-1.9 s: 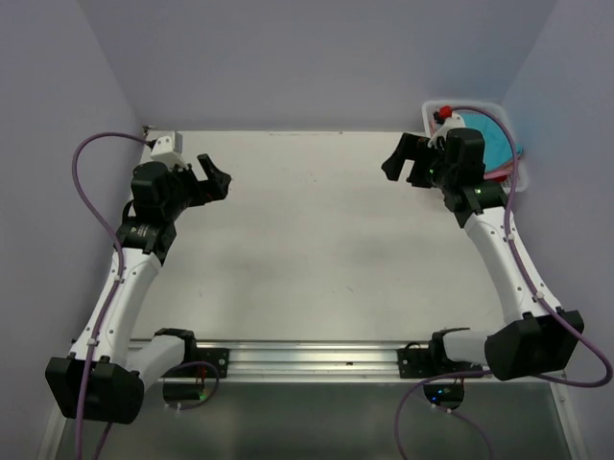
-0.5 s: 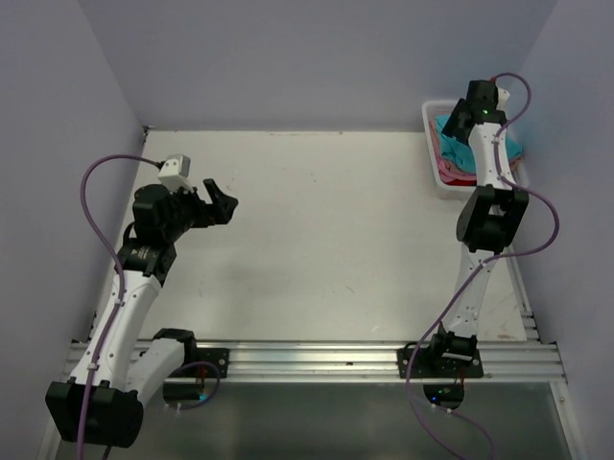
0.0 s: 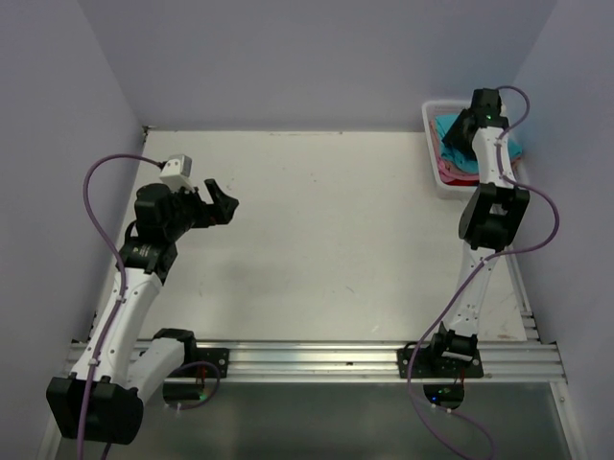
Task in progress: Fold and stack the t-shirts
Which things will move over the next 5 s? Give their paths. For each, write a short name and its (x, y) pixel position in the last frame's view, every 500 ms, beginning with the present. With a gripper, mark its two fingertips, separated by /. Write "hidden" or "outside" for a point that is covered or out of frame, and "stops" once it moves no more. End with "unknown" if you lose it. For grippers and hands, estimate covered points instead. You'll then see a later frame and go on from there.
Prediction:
teal t-shirt: (476, 143) (475, 142) (418, 132) (352, 202) (332, 262) (310, 253) (310, 242) (310, 241) (311, 241) (315, 241) (314, 236)
robot's left gripper: (206, 203)/(236, 201) (207, 203)/(236, 201) (206, 203)/(236, 201) (203, 202)/(233, 201) (198, 205)/(229, 206) (200, 206)/(231, 205) (227, 213)/(253, 216) (285, 232)/(312, 245) (286, 240)/(315, 250) (299, 241)/(304, 243) (303, 178)/(311, 180)
robot's right gripper: (448, 146)/(464, 156) (453, 150)/(453, 150) (435, 105)/(436, 105) (338, 173)/(338, 173) (328, 240)/(328, 240) (313, 227)/(313, 227) (315, 221)/(345, 221) (340, 187)/(374, 190) (396, 185)/(436, 195) (394, 201)/(433, 208) (384, 220)/(421, 224)

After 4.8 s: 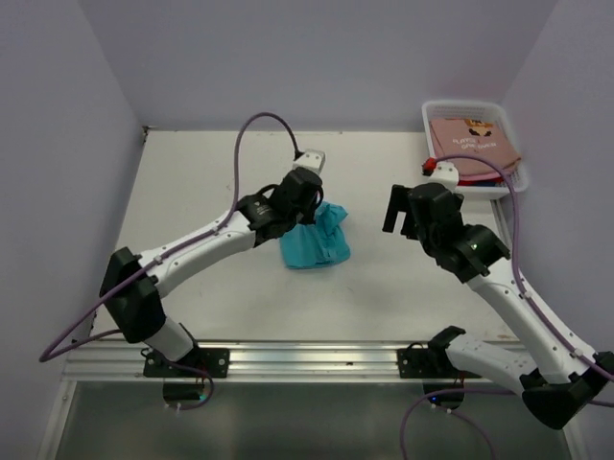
teal t-shirt: (314, 236) (314, 238) (314, 238) (312, 234) (308, 228) (313, 219) (310, 231) (298, 244) (291, 248) (286, 251) (286, 251)
robot's left gripper: (306, 205)/(312, 207) (278, 161)/(297, 165) (296, 239)/(324, 255) (299, 241)/(325, 255) (309, 238)/(310, 238) (303, 217)/(303, 217) (276, 186)/(276, 186) (258, 204)/(258, 204) (251, 206)/(251, 206) (242, 211)/(242, 211) (241, 213)/(241, 213)
robot's right gripper: (390, 214)/(428, 219) (357, 231)/(391, 232) (376, 211)/(412, 215) (381, 208)/(417, 212) (384, 209)/(420, 213) (381, 213)/(417, 216) (348, 221)/(380, 220) (304, 220)/(329, 219) (296, 243)/(302, 242) (321, 240)/(323, 240) (306, 252)/(320, 249)

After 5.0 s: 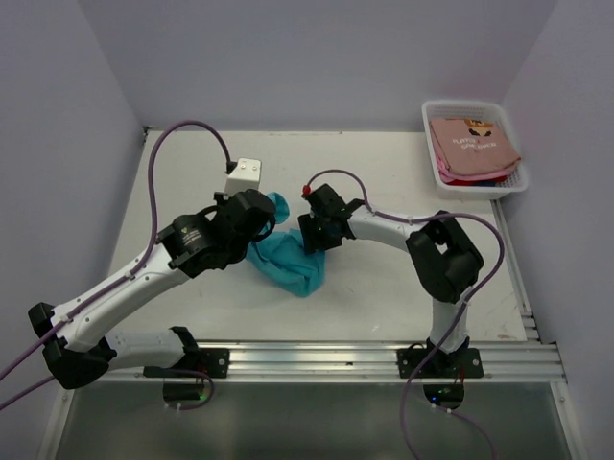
teal t-shirt: (286, 251) (285, 252) (296, 243) (302, 254) (301, 274) (290, 283) (284, 283) (284, 283) (284, 283) (288, 281) (305, 260)
robot's left gripper: (241, 213)/(241, 213) (242, 214)/(242, 214) (228, 224)/(228, 224) (191, 212)/(191, 212) (199, 220)/(199, 220) (201, 216)/(201, 216) (210, 215)/(210, 215) (213, 214)/(213, 214) (211, 215)/(211, 215) (210, 216)/(210, 216) (212, 226)/(212, 226)
robot's right gripper: (306, 252)/(320, 249) (311, 250)/(311, 250) (367, 230)/(367, 230) (423, 239)/(423, 239) (393, 297)/(393, 297) (369, 290)/(389, 287) (337, 261)/(353, 258) (328, 256)/(340, 254) (334, 276)/(345, 274) (335, 272)/(335, 272) (383, 199)/(383, 199)

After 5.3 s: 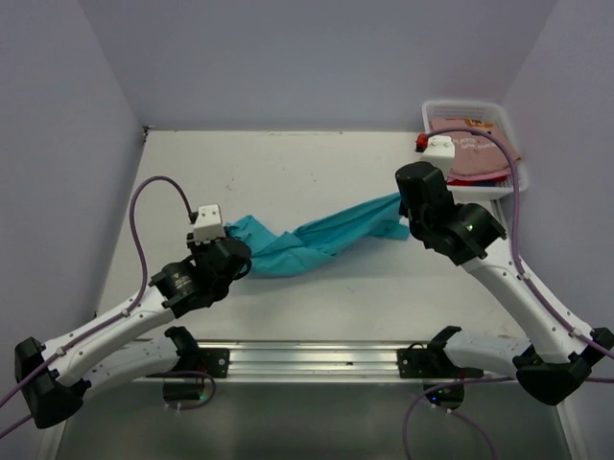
teal t-shirt: (321, 237) (326, 253) (324, 255) (323, 256) (324, 243) (324, 218) (319, 210) (307, 233) stops
robot's left gripper: (208, 247)/(223, 244) (220, 252)/(254, 246) (253, 231)/(284, 235) (272, 235)/(289, 239) (272, 250)/(281, 252) (277, 223)/(277, 223) (229, 176)/(252, 176) (221, 218)/(257, 217) (244, 261)/(271, 258) (245, 267)/(261, 264) (247, 266)/(260, 263)
robot's right gripper: (415, 191)/(415, 191) (423, 194)/(423, 194) (419, 201)/(419, 201) (418, 203)/(418, 203) stops

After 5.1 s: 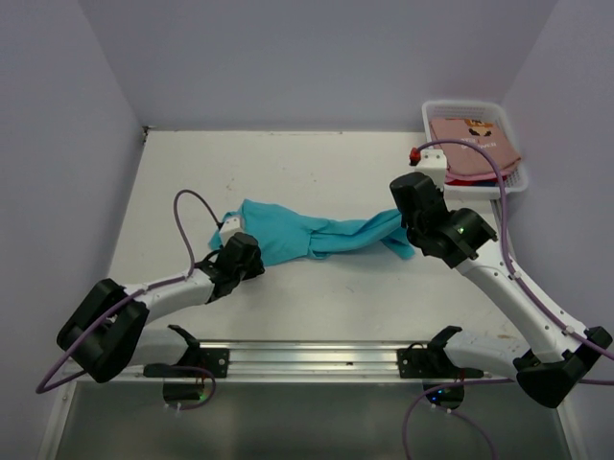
teal t-shirt: (307, 233) (306, 233) (300, 230) (291, 223) (287, 205) (295, 187) (303, 182) (297, 174) (301, 152) (302, 166) (302, 205)
robot's left gripper: (248, 265)/(260, 261) (255, 260)/(255, 260) (230, 184)/(230, 184) (187, 147)/(187, 147) (171, 100)/(171, 100) (202, 63)/(202, 63) (188, 83)/(188, 83) (216, 75)/(216, 75) (154, 94)/(154, 94) (75, 80)/(75, 80) (179, 73)/(179, 73)
robot's right gripper: (419, 207)/(419, 207) (419, 207)/(420, 207) (420, 207)/(420, 207) (434, 198)/(434, 198) (451, 152)/(452, 152) (448, 109)/(448, 109) (449, 117)/(449, 117) (432, 108)/(432, 108) (452, 107)/(452, 107) (541, 93)/(541, 93) (439, 104)/(439, 104)

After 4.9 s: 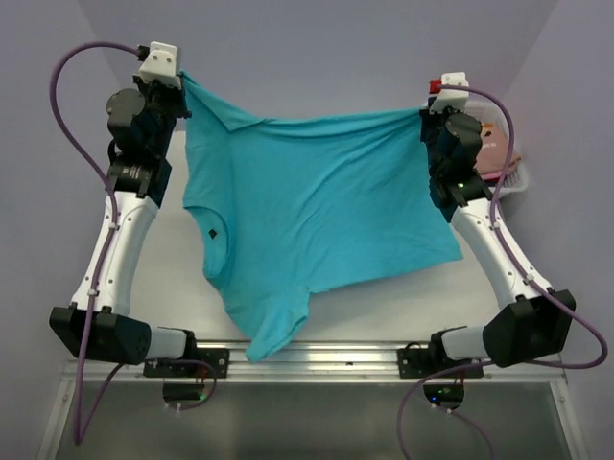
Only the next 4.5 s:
teal t-shirt: (302, 211) (300, 156) (306, 216) (319, 266) (312, 251) (313, 240) (315, 237) stops
robot's left gripper: (178, 71)/(178, 71) (90, 111)/(90, 111) (110, 83)/(110, 83) (210, 187)/(210, 187) (215, 173)/(215, 173) (214, 152)/(214, 152) (217, 154)/(217, 154) (225, 178)/(225, 178) (226, 190)/(226, 190) (227, 204)/(227, 204)
robot's right gripper: (438, 104)/(438, 104) (518, 119)/(518, 119) (495, 96)/(496, 96) (406, 186)/(406, 186) (393, 166)/(394, 166) (403, 147)/(403, 147) (405, 158)/(406, 158) (407, 168)/(407, 168) stops

